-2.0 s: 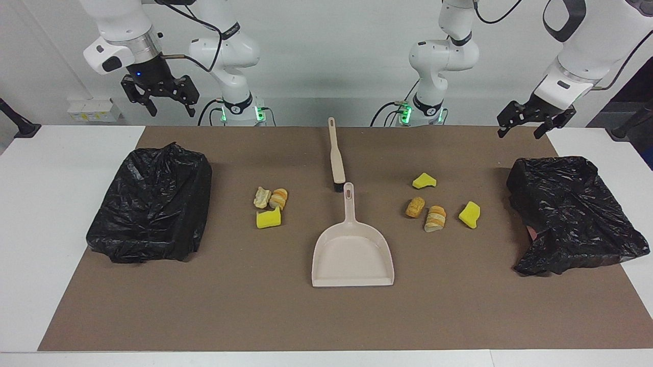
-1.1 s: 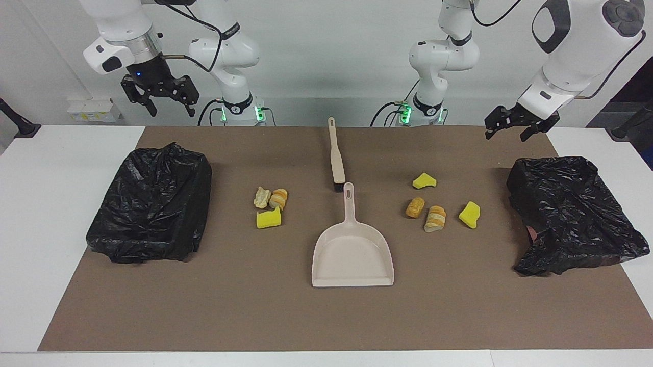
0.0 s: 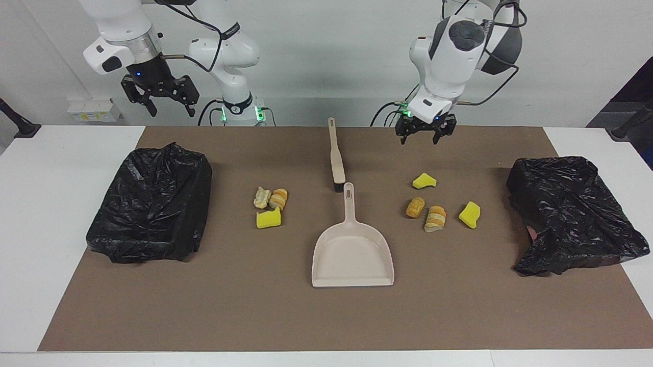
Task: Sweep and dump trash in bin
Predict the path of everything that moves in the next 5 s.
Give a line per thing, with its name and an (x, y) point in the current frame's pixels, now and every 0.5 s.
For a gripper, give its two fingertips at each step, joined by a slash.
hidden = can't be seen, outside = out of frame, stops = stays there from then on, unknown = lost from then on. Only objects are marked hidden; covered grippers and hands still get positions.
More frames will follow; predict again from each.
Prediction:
beige hand brush: (337, 158) (337, 158) (337, 158) (337, 158) (339, 159) (367, 159) (415, 165) (461, 178) (488, 196) (449, 197) (437, 191)
yellow sponge chunk: (469, 214) (469, 214) (469, 214) (469, 214) (469, 214) (469, 214) (469, 214) (469, 214) (467, 214) (436, 215) (417, 211)
golden brown bread roll: (415, 207) (415, 207) (415, 207) (415, 207) (415, 207) (415, 207) (415, 207) (415, 207) (415, 207) (407, 204) (387, 198)
orange striped bread piece: (436, 218) (436, 218) (436, 218) (436, 218) (436, 218) (436, 218) (436, 218) (436, 218) (435, 218) (419, 215) (399, 208)
robot's left gripper: (404, 142)/(433, 142) (351, 136)/(378, 135) (325, 135)/(349, 137) (322, 140)/(344, 142) (332, 143)/(339, 143) (355, 138)/(362, 137) (391, 150)/(397, 146) (440, 168)/(446, 163) (469, 179)/(475, 176) (442, 176)/(449, 176) (432, 169)/(440, 170)

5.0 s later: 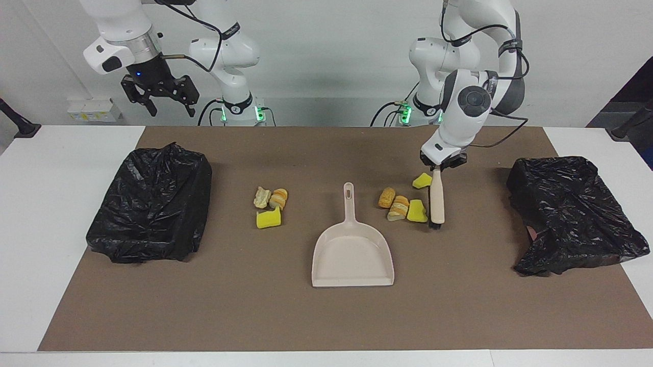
beige hand brush: (437, 192) (452, 184) (465, 183) (466, 182) (466, 182) (466, 182) (466, 182) (466, 182) (461, 183) (450, 191) (438, 203)
beige dustpan: (352, 249) (352, 249) (352, 249) (352, 249) (352, 249) (352, 249) (352, 249) (335, 244) (320, 211) (325, 205) (330, 200)
robot's left gripper: (431, 170)/(438, 171) (444, 161)/(451, 160) (453, 162)/(460, 160) (451, 163)/(458, 161) (451, 163)/(458, 161) (451, 163)/(459, 161) (451, 163)/(458, 161) (451, 163)/(458, 161) (445, 165)/(451, 163) (432, 176)/(439, 175) (418, 182)/(425, 182)
robot's right gripper: (155, 114)/(191, 115) (155, 114)/(191, 115) (156, 115)/(192, 115) (234, 153)/(267, 154) (313, 183)/(343, 185) (337, 197)/(365, 199) (342, 202)/(357, 203) (325, 201)/(335, 200) (286, 168)/(294, 163) (286, 171)/(292, 165) (289, 175)/(294, 168)

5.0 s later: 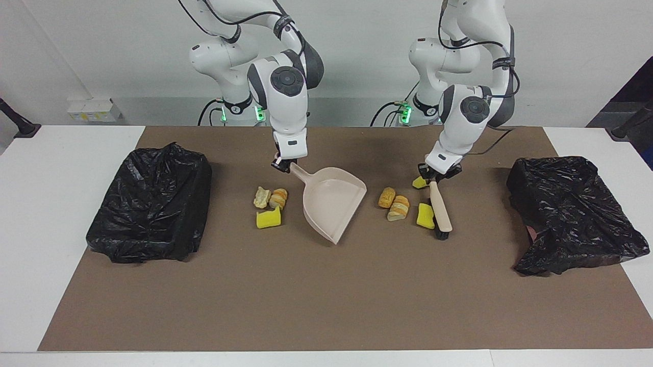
beige hand brush: (439, 203) (425, 201) (378, 184) (387, 176) (416, 159) (419, 156) (399, 165) (376, 169) (388, 172) (401, 175) (402, 175)
beige dustpan: (330, 200) (336, 197) (348, 192) (348, 192) (350, 193) (350, 193) (350, 193) (350, 193) (350, 193) (341, 199) (302, 202)
yellow sponge wedge: (424, 180) (424, 180) (424, 180) (424, 180) (424, 180) (418, 183) (390, 195) (368, 204) (368, 205) (359, 213) (317, 217)
yellow sponge chunk: (425, 215) (411, 214) (366, 197) (371, 196) (376, 197) (373, 198) (360, 202) (348, 204) (348, 205) (338, 210) (295, 213)
golden brown bread roll: (387, 198) (385, 197) (348, 176) (347, 175) (348, 176) (348, 176) (348, 176) (348, 176) (348, 176) (341, 182) (307, 183)
orange striped bread piece: (399, 208) (396, 208) (353, 191) (350, 191) (351, 191) (351, 192) (349, 192) (348, 192) (350, 192) (341, 198) (302, 200)
robot's left gripper: (419, 182)/(426, 182) (415, 181)/(422, 181) (374, 165)/(380, 166) (375, 156)/(382, 155) (400, 141)/(406, 138) (404, 141)/(409, 137) (397, 154)/(403, 152) (367, 149)/(373, 150) (383, 154)/(390, 154) (393, 157)/(400, 156) (376, 151)/(383, 150)
robot's right gripper: (289, 175)/(294, 168) (298, 175)/(301, 168) (306, 177)/(309, 169) (306, 177)/(309, 169) (305, 179)/(308, 172) (305, 179)/(308, 172) (305, 179)/(308, 172) (305, 179)/(308, 172) (305, 179)/(308, 172) (284, 182)/(289, 175) (215, 170)/(223, 163)

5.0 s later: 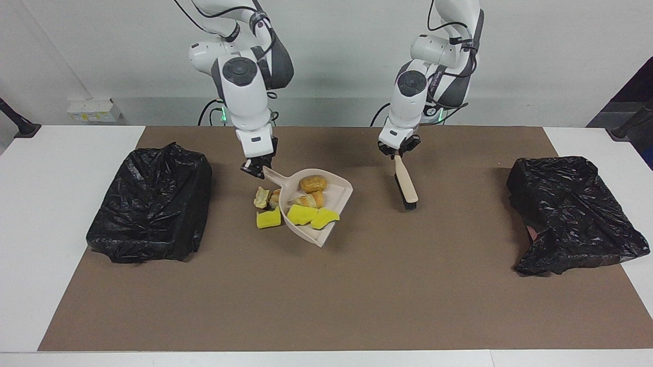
beige hand brush: (404, 176) (367, 159) stops
beige dustpan: (309, 203) (182, 190) (135, 179) (124, 174) (111, 162) (107, 148) (103, 133) (142, 140) (217, 172) (304, 219) (362, 248)
yellow sponge wedge: (324, 218) (192, 205) (149, 193) (155, 190) (160, 189) stops
yellow sponge chunk: (302, 214) (166, 202) (121, 190) (131, 188) (135, 180) (144, 175) (139, 189) stops
golden brown bread roll: (313, 183) (193, 170) (144, 161) (154, 159) (163, 160) (163, 162) (163, 163) hidden hidden (163, 163) (163, 163)
orange striped bread piece: (309, 201) (182, 187) (136, 178) (144, 175) (155, 173) (157, 174) (152, 176) hidden hidden (151, 176) (151, 176)
robot's left gripper: (378, 152)/(385, 151) (356, 142)/(362, 141) (362, 153)/(385, 149) (405, 166)/(430, 162) (448, 171)/(476, 170) (491, 166)/(522, 166) (499, 149)/(533, 149) stops
robot's right gripper: (220, 171)/(227, 164) (132, 160)/(141, 153) (73, 145)/(82, 138) (53, 149)/(59, 140) (41, 137)/(47, 127) (38, 116)/(44, 106) (31, 93)/(39, 83) (116, 100)/(127, 95) (218, 128)/(230, 126) (300, 174)/(310, 173) (365, 203)/(375, 203)

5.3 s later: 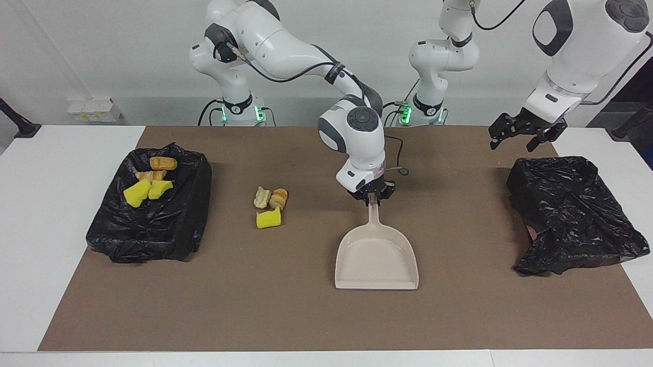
beige hand brush: (363, 159) (363, 159) (363, 159) (363, 159) (363, 159) (353, 157) (301, 162) (241, 183) (242, 190) (254, 185) (257, 175)
beige dustpan: (377, 252) (377, 252) (377, 252) (377, 252) (377, 252) (377, 252) (377, 252) (377, 252) (378, 252) (391, 248) (404, 238)
yellow sponge block: (268, 218) (268, 218) (268, 218) (268, 218) (268, 218) (268, 218) (268, 218) (268, 218) (268, 218) (279, 217) (294, 216)
pale bread piece: (262, 198) (262, 198) (262, 198) (262, 198) (262, 198) (262, 198) (262, 198) (262, 198) (263, 198) (273, 196) (285, 193)
small striped bread piece: (279, 199) (279, 199) (279, 199) (279, 199) (279, 199) (279, 199) (279, 199) (279, 199) (279, 199) (288, 197) (301, 194)
robot's left gripper: (495, 147)/(529, 149) (494, 146)/(528, 148) (493, 146)/(526, 148) (492, 145)/(526, 147) (483, 147)/(517, 149) (426, 173)/(458, 175) (378, 203)/(408, 206) (361, 208)/(385, 209) (373, 209)/(382, 210) (418, 198)/(428, 202) (430, 198)/(437, 206)
robot's right gripper: (368, 205)/(378, 205) (356, 191)/(384, 190) (347, 148)/(373, 144) (343, 145)/(366, 138) (349, 144)/(359, 141) (345, 142)/(352, 140) (281, 138)/(289, 138) (229, 163)/(237, 164) (255, 166)/(262, 165) (265, 155)/(272, 156) (256, 150)/(264, 150)

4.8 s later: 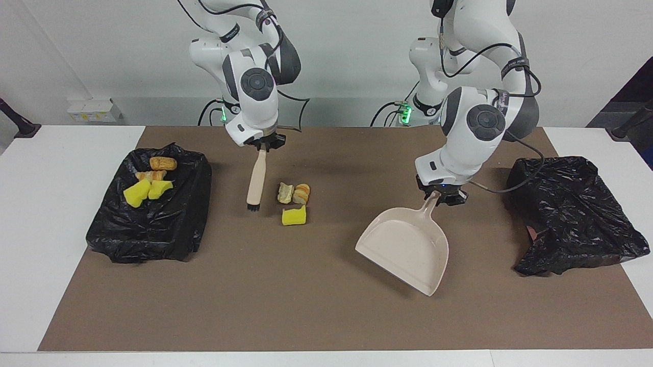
beige hand brush: (257, 175) (257, 173) (295, 175) (332, 168) (305, 180) (280, 192) (314, 185) (322, 169) (321, 151) (335, 150) (338, 153)
beige dustpan: (408, 243) (395, 231) (358, 202) (355, 200) (355, 200) (355, 200) (355, 200) (358, 201) (378, 201) (418, 196) (459, 188)
yellow sponge block: (294, 216) (294, 216) (294, 216) (300, 212) (300, 212) (304, 212) (335, 210) (348, 209) (363, 207) (402, 201) (442, 194)
pale bread piece: (285, 193) (285, 193) (306, 192) (346, 190) (345, 189) (345, 189) (346, 188) (349, 187) (367, 186) (405, 179) (443, 170)
small striped bread piece: (301, 194) (301, 194) (319, 191) (350, 186) (349, 186) (349, 186) (350, 187) (354, 189) (372, 189) (412, 183) (451, 174)
robot's left gripper: (431, 199)/(439, 205) (420, 194)/(424, 203) (396, 188)/(397, 196) (394, 188)/(396, 196) (394, 188)/(396, 196) (394, 188)/(396, 196) (394, 188)/(396, 196) (395, 189)/(397, 197) (420, 195)/(422, 203) (473, 184)/(476, 193) (528, 171)/(533, 181)
robot's right gripper: (256, 146)/(263, 147) (271, 156)/(278, 156) (299, 155)/(305, 155) (324, 145)/(331, 144) (277, 149)/(285, 148) (270, 171)/(277, 169) (315, 159)/(322, 157) (310, 145)/(318, 144) (315, 130)/(323, 129) (333, 134)/(339, 133) (332, 138)/(340, 137)

